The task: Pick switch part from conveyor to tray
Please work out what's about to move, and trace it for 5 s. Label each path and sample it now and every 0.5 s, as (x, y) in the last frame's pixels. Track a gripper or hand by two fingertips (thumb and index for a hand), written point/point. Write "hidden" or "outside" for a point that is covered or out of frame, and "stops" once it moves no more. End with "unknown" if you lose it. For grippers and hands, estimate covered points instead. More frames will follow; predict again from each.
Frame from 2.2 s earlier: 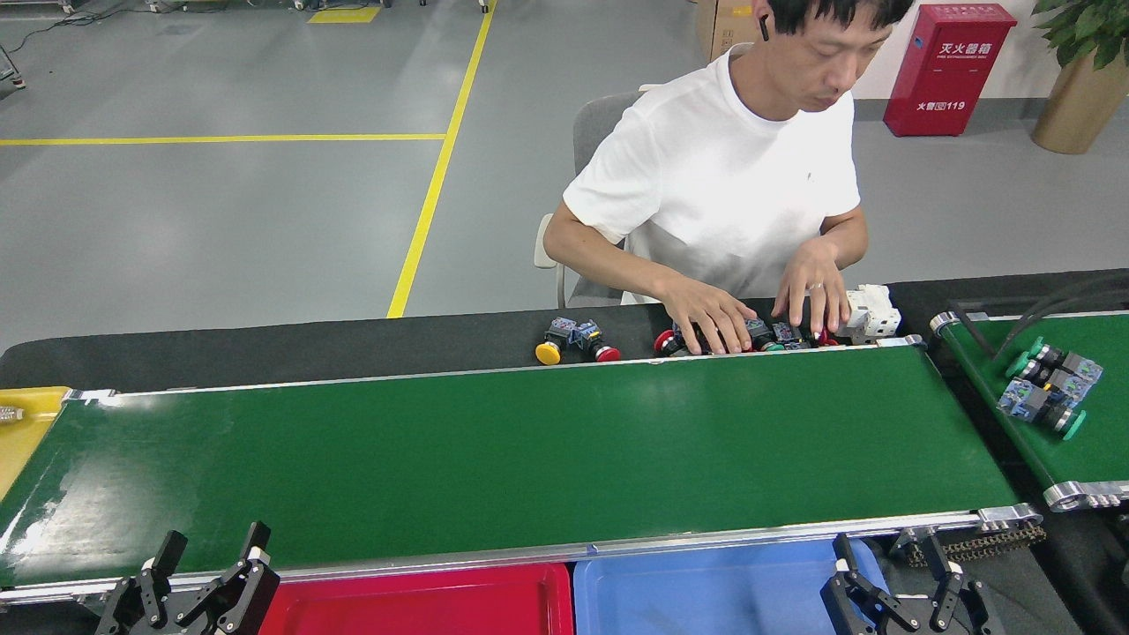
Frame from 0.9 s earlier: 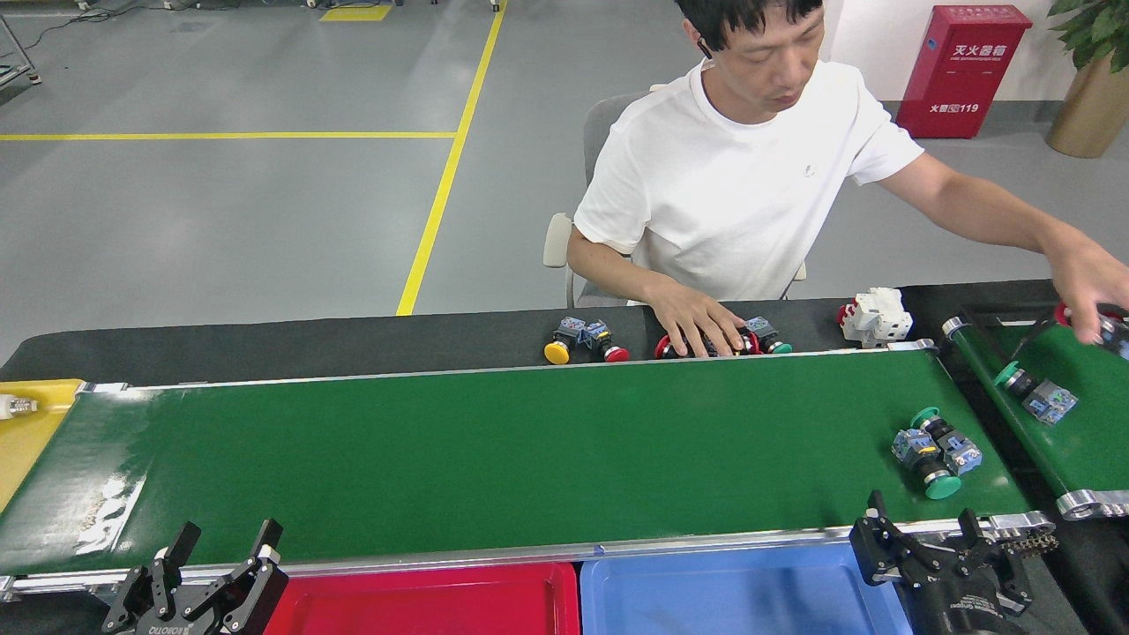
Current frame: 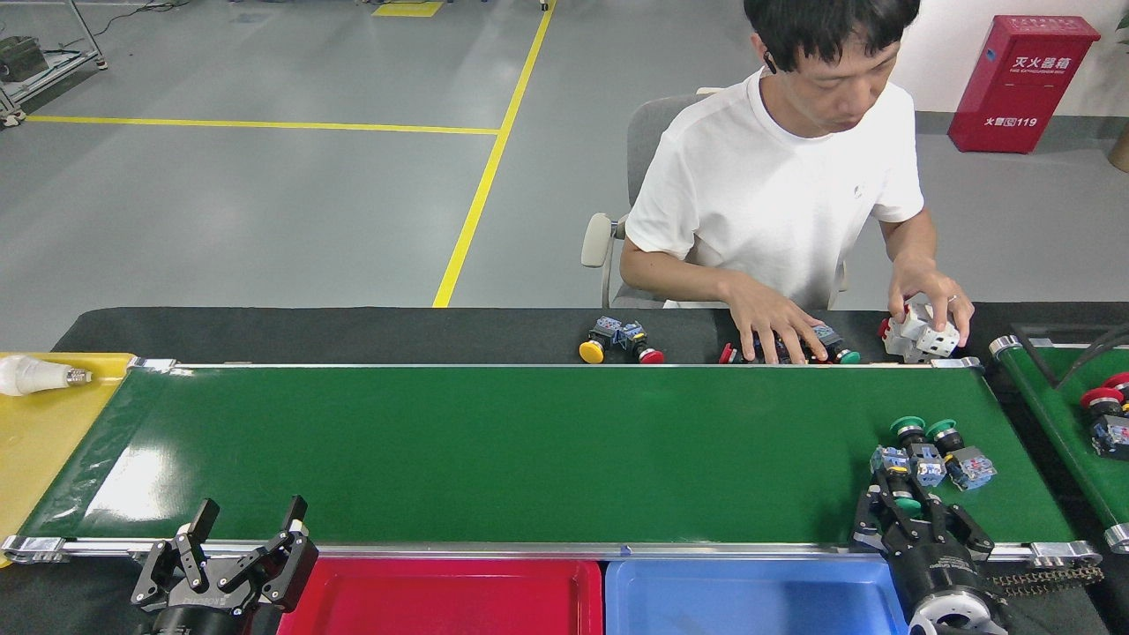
green push-button switch: (894, 478) (770, 459) (520, 625) hidden hidden hidden hidden hidden hidden hidden hidden
green push-button switch: (919, 452) (882, 453) (861, 464) (823, 464) (769, 457) (709, 452) (680, 453) (660, 454) (638, 453) (596, 453) (526, 454)
green push-button switch: (960, 455) (926, 457) (907, 467) (867, 467) (813, 461) (751, 453) (723, 456) (701, 453) (678, 444) (640, 446) (567, 512)
red push-button switch: (1106, 423) (1061, 425) (989, 458) (950, 458) (894, 450) (831, 441) (805, 445) (787, 446) (768, 442) (732, 440) (664, 433)
red mushroom button switch: (1126, 400) (1102, 407) (1113, 430) (1060, 448) (985, 436) (915, 423) (892, 429) (878, 439) (860, 447) (824, 447) (753, 436)
white circuit breaker: (926, 325) hidden hidden hidden (1104, 422) (1055, 408) (1036, 429) (1023, 461) (1009, 476) (973, 478) (898, 459)
yellow push-button switch: (600, 339) (600, 339) (622, 340) (640, 341) (871, 284) (1125, 397) (1119, 428) (1118, 450) (1093, 475) (1034, 486) (953, 465)
red push-button switch: (640, 344) (640, 344) (663, 346) (673, 346) (882, 258) hidden (1109, 374) (1120, 405) (1127, 423) hidden (1041, 456)
green push-button switch: (836, 344) (836, 344) (862, 354) (860, 358) (840, 353) (810, 342) (889, 306) (997, 261) hidden hidden hidden
red push-button switch: (794, 347) (794, 347) (815, 349) (804, 345) (791, 335) (776, 324) (862, 284) (974, 233) hidden hidden hidden
green push-button switch: hidden hidden (806, 344) (806, 353) (798, 344) (789, 335) (872, 295) (981, 247) hidden hidden hidden
white circuit breaker: (914, 339) (912, 337) (942, 347) (943, 349) (925, 342) (898, 333) (912, 338) (944, 350) (975, 363) (985, 368) (944, 350)
red push-button switch: (753, 355) (753, 355) (779, 363) (783, 363) (766, 360) (743, 356) (755, 359) (782, 366) (811, 374) (828, 376) (810, 364)
red mushroom button switch: hidden hidden hidden hidden hidden hidden hidden (815, 370) (839, 378) (857, 383) (851, 372)
hand on the left: (819, 325)/(824, 358) (819, 325)/(817, 358) (785, 305)/(777, 322) (685, 346)/(656, 362) (894, 267)/(900, 288) outside (994, 331)/(994, 352) (802, 317)/(807, 339) (802, 330)/(812, 354) (838, 350)/(849, 378) (839, 344)/(852, 371)
hand on the right: (896, 321)/(939, 330) outside (863, 288)/(880, 305) (811, 333)/(827, 360) (796, 325)/(821, 351) (773, 335)/(805, 347) (855, 290)/(890, 309) (954, 233)/(997, 265) outside outside (954, 312)/(981, 337)
robot's left gripper: (217, 504)/(299, 502) (203, 523)/(285, 520) (200, 517)/(282, 513) (191, 516)/(274, 514) (176, 529)/(260, 526) (160, 546)/(246, 539) (183, 549)/(265, 544) (197, 524)/(277, 523) (244, 510)/(320, 515) (317, 498)/(390, 512) (383, 496)/(455, 523)
robot's right gripper: (909, 483)/(892, 480) (756, 460)/(741, 467) (532, 615)/outside (574, 572)/outside (823, 479)/(748, 487) (888, 521)/(807, 521) (827, 492)/(750, 497) (774, 469)/(704, 473) (720, 454)/(660, 463) (655, 462)/(649, 463) (566, 530)/(559, 539)

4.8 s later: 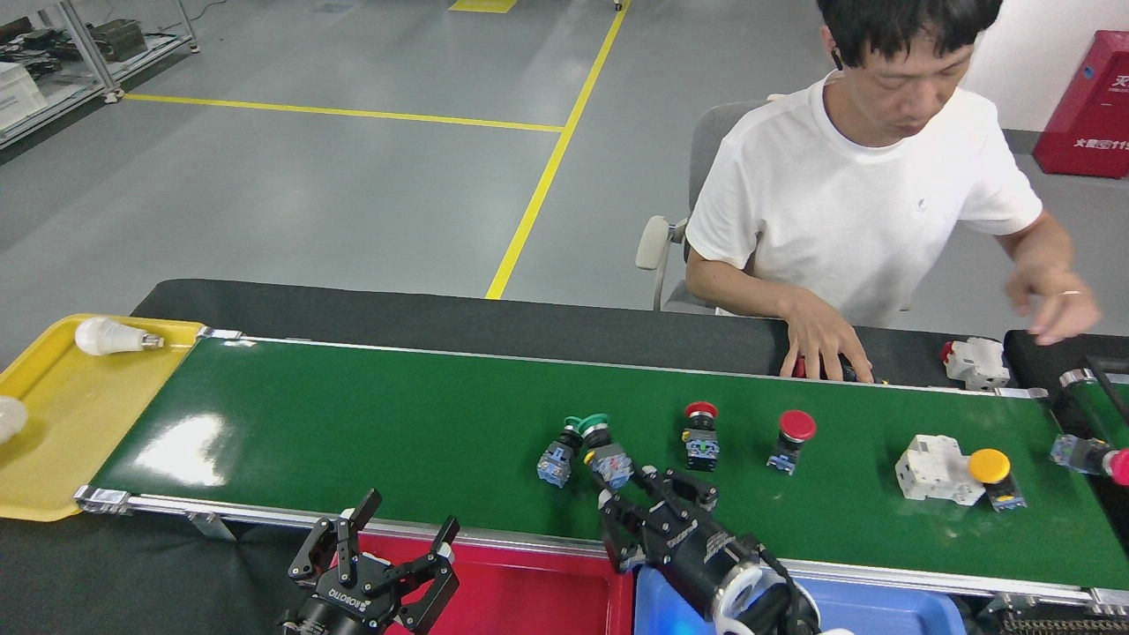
green push-button switch: (561, 452) (478, 457) (440, 457) (391, 460) (295, 529) (351, 630) hidden hidden hidden hidden hidden
green push-button switch: (605, 452) (516, 595) (522, 633) (509, 633) hidden hidden (491, 633) (494, 633) (476, 633) hidden hidden
red push-button switch: (700, 436) (614, 429) (576, 429) (530, 429) (441, 442) (420, 441) (390, 439) (353, 441) (297, 451) (276, 495) (298, 567)
red mushroom button switch: (790, 443) (701, 426) (658, 425) (613, 425) (524, 430) (501, 432) (469, 432) (430, 434) (373, 441) (338, 442) (300, 445)
white circuit breaker: (939, 471) (842, 442) (801, 441) (753, 438) (665, 431) (645, 436) (612, 439) (575, 434) (521, 438) (486, 441) (449, 444)
yellow push-button switch: (997, 478) (894, 446) (851, 444) (802, 441) (711, 432) (689, 439) (661, 440) (677, 425) (627, 446) (529, 551) (471, 611)
red push-button switch: (1094, 459) (969, 454) (927, 453) (878, 450) (785, 431) (765, 441) (740, 444) (714, 429) (664, 424) (630, 430) (595, 435)
green push-button switch: hidden (1076, 406) (1029, 421) (965, 415) (858, 392) (845, 402) (815, 409) (776, 409) (719, 406) (687, 411) (652, 415)
red push-button switch: hidden (1115, 411) (1092, 414) (1022, 413) (901, 377) (887, 388) (863, 395) (826, 397) (770, 392) (740, 397) (708, 401)
green push-button switch: hidden (1111, 372) (1104, 379) (1081, 386) (995, 362) (992, 390) (917, 438) (880, 439) (821, 432) (790, 439) (757, 443)
white circuit breaker: (976, 363) (900, 331) (894, 328) (943, 273) (1061, 351) (1060, 376) (1040, 385) (1014, 388) (941, 388) (923, 402) (897, 409)
red push-button switch: (826, 370) (789, 355) (783, 355) (773, 351) (718, 337) (743, 339) (762, 337) (796, 311) (1050, 339) (1005, 364) (966, 380)
red mushroom button switch: (861, 381) (837, 359) (834, 355) (824, 350) (762, 332) (780, 332) (787, 334) (794, 312) (1065, 359) (1038, 387) (1001, 409)
hand on the left: (857, 353)/(871, 381) (814, 331)/(826, 357) (808, 332)/(817, 360) (798, 330)/(807, 356) (739, 318)/(749, 341) (762, 321)/(773, 344) (781, 295)/(781, 327) (743, 296)/(737, 337) (724, 300)/(731, 333) (735, 303)/(744, 333) (741, 306)/(751, 332)
hand on the right: (1016, 305)/(1034, 333) (868, 322)/(909, 342) (864, 318)/(896, 339) (913, 259)/(951, 267) (1019, 331)/(1094, 354) (776, 317)/(783, 344) (783, 301)/(801, 346) (788, 291)/(804, 323) (1013, 340)/(1091, 354) (854, 175)/(885, 169) (757, 97)/(759, 83)
robot's left gripper: (380, 496)/(452, 522) (394, 477)/(463, 497) (404, 459)/(471, 476) (403, 448)/(406, 448) (304, 529)/(308, 529) (313, 633)/outside (278, 541)/(356, 552) (287, 466)/(359, 468) (258, 446)/(313, 445) (265, 450)/(270, 450) (296, 571)/(302, 572)
robot's right gripper: (617, 469)/(611, 472) (543, 602)/(531, 622) (566, 583)/outside (743, 460)/(676, 473) (769, 495)/(697, 505) (729, 479)/(657, 486) (724, 449)/(655, 453) (665, 416)/(644, 418) (609, 423)/(599, 425) (488, 537)/(478, 546) (499, 521)/(440, 577)

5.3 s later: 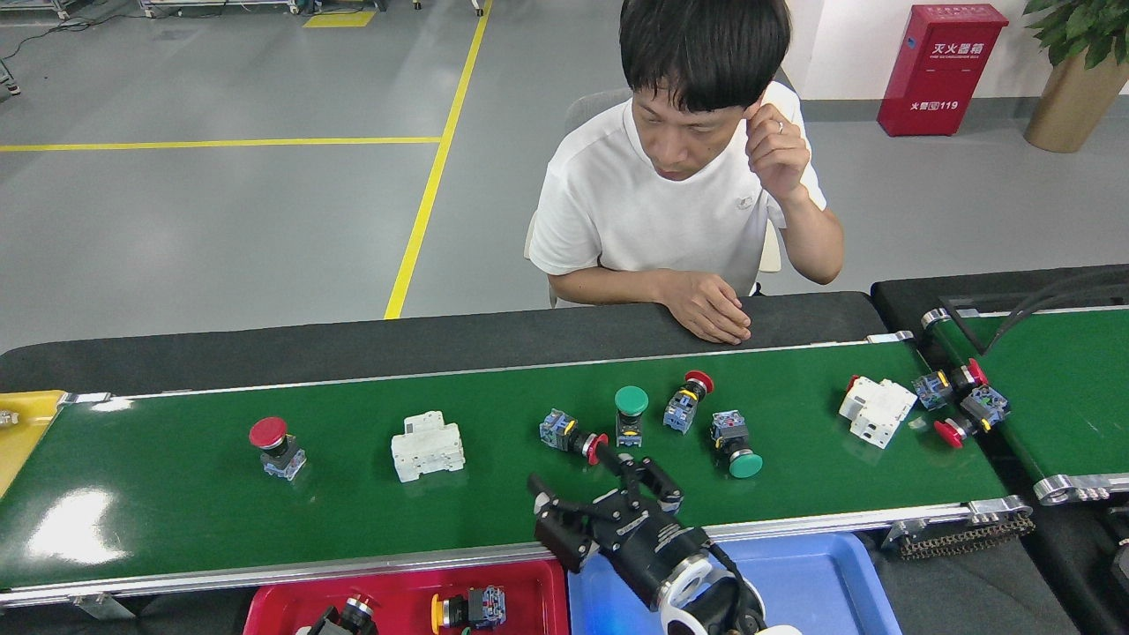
red push-button switch: (342, 626) (339, 626) (315, 623) (328, 615) (351, 602) (357, 599) (348, 603) (339, 606) (322, 618) (305, 627) (303, 628)
red mushroom button switch: (277, 448) (211, 466) (150, 479) (119, 470) (174, 487) (286, 549) (374, 615) (354, 620) (343, 628) (330, 633) (328, 633)
white circuit breaker: (427, 446) (367, 458) (310, 470) (284, 467) (275, 455) (244, 454) (193, 462) (142, 474) (73, 495) (17, 518) (0, 524)
yellow push-button switch: (469, 609) (455, 614) (442, 617) (454, 612) (475, 607) (480, 607) (473, 611) (465, 612) (449, 617) (435, 622) (434, 623)
red push-button switch: (575, 437) (516, 442) (462, 449) (435, 451) (423, 447) (392, 449) (343, 456) (294, 464) (219, 473) (151, 482) (124, 489)
green push-button switch: (630, 416) (571, 420) (517, 425) (490, 428) (478, 428) (447, 430) (398, 435) (349, 443) (283, 457) (224, 473) (193, 467)
red push-button switch: (688, 402) (631, 403) (580, 406) (556, 409) (546, 412) (517, 416) (470, 420) (423, 426) (362, 436) (304, 450) (263, 457)
green push-button switch: (736, 443) (677, 443) (625, 446) (598, 451) (590, 453) (564, 485) (518, 546) (482, 621) (476, 622) (462, 627) (460, 628)
white circuit breaker: (877, 409) (818, 404) (766, 402) (745, 412) (737, 423) (710, 428) (665, 431) (618, 433) (560, 437) (503, 443) (464, 449)
red push-button switch: (949, 383) (896, 381) (844, 379) (825, 391) (822, 407) (797, 413) (753, 414) (708, 413) (648, 415) (592, 417) (554, 423)
red mushroom button switch: (972, 416) (911, 415) (859, 415) (838, 426) (832, 444) (805, 452) (760, 453) (712, 452) (651, 453) (596, 456) (556, 461)
hand on the left: (741, 307)/(750, 330) (721, 304)/(729, 322) (705, 301)/(712, 318) (683, 295)/(694, 306) outside outside outside outside outside outside outside
hand on the right: (751, 120)/(750, 111) (713, 130)/(710, 131) (648, 159)/(644, 165) outside outside outside outside outside outside outside outside
robot's left gripper: (315, 619)/outside (219, 555)/(299, 553) (91, 511)/(174, 491) (118, 470)/(129, 467) (170, 420)/(176, 419) (348, 588)/(379, 601) (349, 609)/outside (251, 505)/(325, 512) (183, 475)/(258, 471) (110, 498)/(184, 483) (132, 481)/(149, 477)
robot's right gripper: (603, 448)/(540, 476) (731, 451)/(653, 459) (716, 507)/(637, 520) (649, 467)/(575, 480) (608, 448)/(590, 450) (569, 455)/(564, 456) (518, 544)/(511, 550) (517, 593)/outside (617, 433)/(556, 463) (728, 473)/(656, 487) (720, 498)/(647, 514)

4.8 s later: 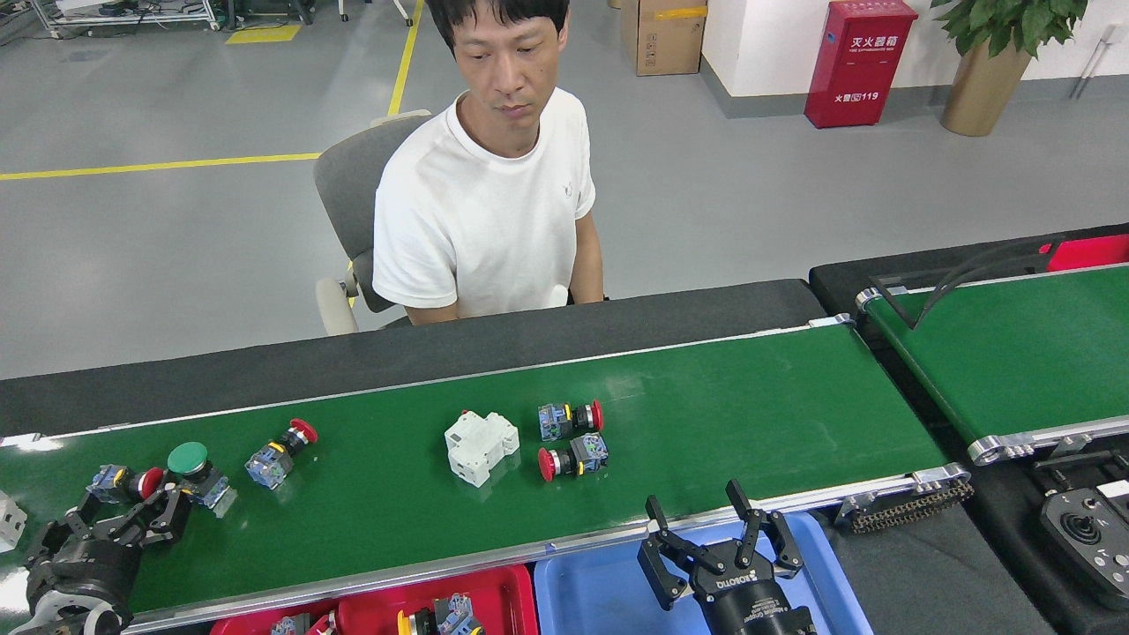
red push-button switch: (303, 628) (303, 628) (312, 626) (318, 628) (319, 628) (316, 630) (316, 630) (323, 626) (332, 624) stops
white circuit breaker: (0, 524) hidden hidden hidden hidden hidden hidden hidden hidden hidden (44, 333)
red push-button switch: (127, 483) (120, 497) (242, 623) hidden hidden hidden hidden hidden hidden hidden hidden
green push-button switch: (201, 478) (181, 453) (152, 453) (108, 459) (64, 470) (16, 476) hidden hidden hidden hidden (92, 307)
red push-button switch: (280, 455) (238, 460) (209, 464) (165, 471) (119, 479) (72, 488) (61, 472) (123, 508) (221, 585) (270, 629) (270, 633)
green push-button switch: (460, 628) (460, 628) (464, 628) (478, 630) (474, 630) (471, 630) (471, 630) (477, 629) stops
white circuit breaker: (480, 446) (441, 453) (413, 459) (369, 466) (327, 473) (282, 482) (240, 489) (206, 489) (171, 491) (134, 492) (79, 504)
red push-button switch: (570, 420) (533, 427) (507, 432) (467, 438) (424, 445) (381, 452) (341, 459) (309, 461) (276, 463) (240, 464) (189, 474)
red mushroom button switch: (573, 459) (533, 465) (507, 473) (463, 480) (419, 487) (372, 496) (330, 501) (294, 504) (259, 507) (221, 508) (167, 518)
hand on the left: outside outside outside outside outside outside (363, 273)/(386, 291) outside outside outside (116, 309)/(32, 333)
robot's left gripper: (131, 483)/(152, 478) (123, 488)/(141, 485) (248, 619)/(269, 623) (275, 627)/outside (70, 517)/(155, 505) (27, 506)/(101, 488) (58, 477)/(62, 476) (106, 502)/(112, 502) (302, 624)/(320, 633) outside (183, 633)/outside
robot's right gripper: (729, 489)/(656, 504) (721, 503)/(648, 519) (723, 503)/(650, 518) (723, 503)/(650, 518) (722, 503)/(649, 519) (718, 504)/(646, 520) (717, 504)/(645, 520) (733, 502)/(660, 515) (740, 510)/(668, 522) stops

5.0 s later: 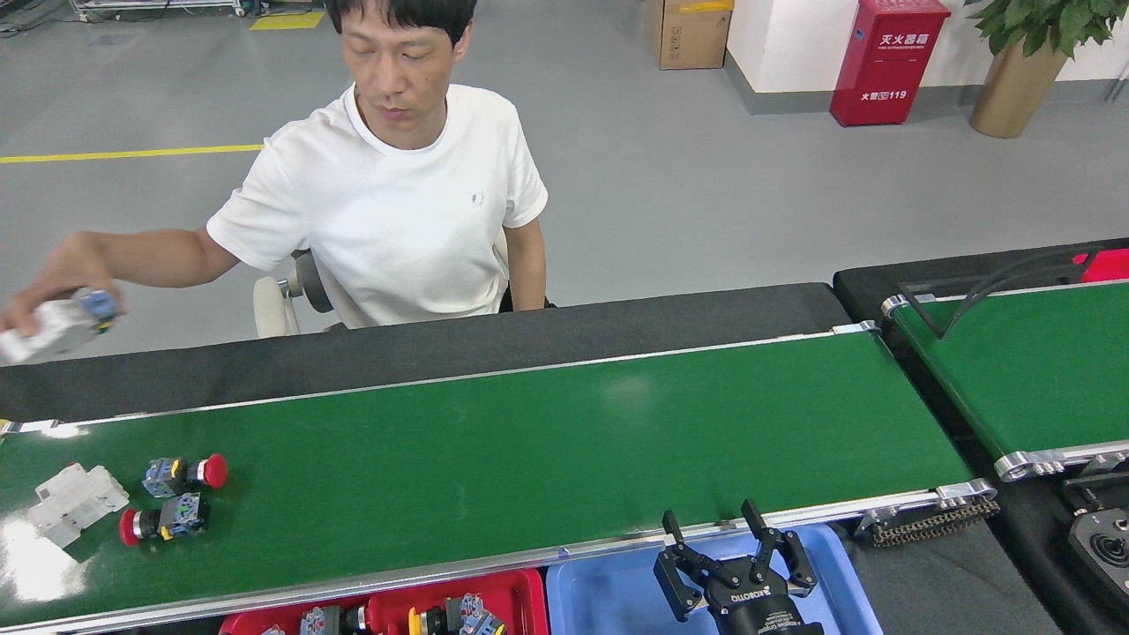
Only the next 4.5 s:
red push-button switch: (337, 623) (325, 626) (316, 631) (317, 631) (323, 628) (327, 627) (336, 625) (340, 623) (374, 602) (390, 593)
white circuit breaker: (44, 333) (354, 360) (363, 370) (377, 374) (386, 372) (390, 372) (395, 369) (399, 367) (449, 356) (469, 352)
yellow push-button switch: (446, 617) (436, 621) (427, 624) (429, 624) (436, 621) (439, 621) (444, 620) (447, 619) (481, 607) (496, 602)
green push-button switch: (92, 307) (348, 332) (356, 344) (371, 350) (382, 347) (386, 347) (392, 345) (397, 343) (447, 332) (469, 327)
red push-button switch: (270, 633) hidden hidden hidden hidden hidden hidden (275, 633) (316, 624) (335, 617)
green push-button switch: (485, 628) (475, 630) (466, 631) (467, 631) (473, 630) (476, 630) (482, 629) (486, 628) (514, 625) (528, 622)
white circuit breaker: (76, 504) (24, 518) hidden hidden hidden hidden hidden hidden (9, 473) (455, 356)
red push-button switch: (185, 474) (128, 490) (73, 499) (28, 495) (16, 490) hidden hidden hidden hidden (593, 303)
red mushroom button switch: (164, 519) (103, 535) (48, 541) (48, 531) (138, 563) (310, 632) (327, 629) (341, 628) (382, 617) (398, 610)
hand on the left: (116, 309)/(32, 333) (359, 329)/(367, 362) (365, 333)/(378, 376) (290, 347)/(287, 377) (141, 356)/(131, 377) outside outside outside (16, 448)/(0, 474) (479, 331)/(463, 357)
robot's left gripper: (170, 633)/outside (61, 572)/(146, 553) (14, 552)/(90, 531) (55, 532)/(61, 530) (118, 576)/(123, 576) outside outside outside (124, 580)/(200, 575) (230, 558)/(300, 558)
robot's right gripper: (746, 508)/(673, 518) (758, 510)/(683, 522) (772, 522)/(696, 535) (787, 519)/(709, 530) (842, 512)/(762, 516) (868, 507)/(787, 511) (867, 508)/(787, 511) (867, 508)/(787, 512) (878, 516)/(798, 519) (893, 521)/(810, 521)

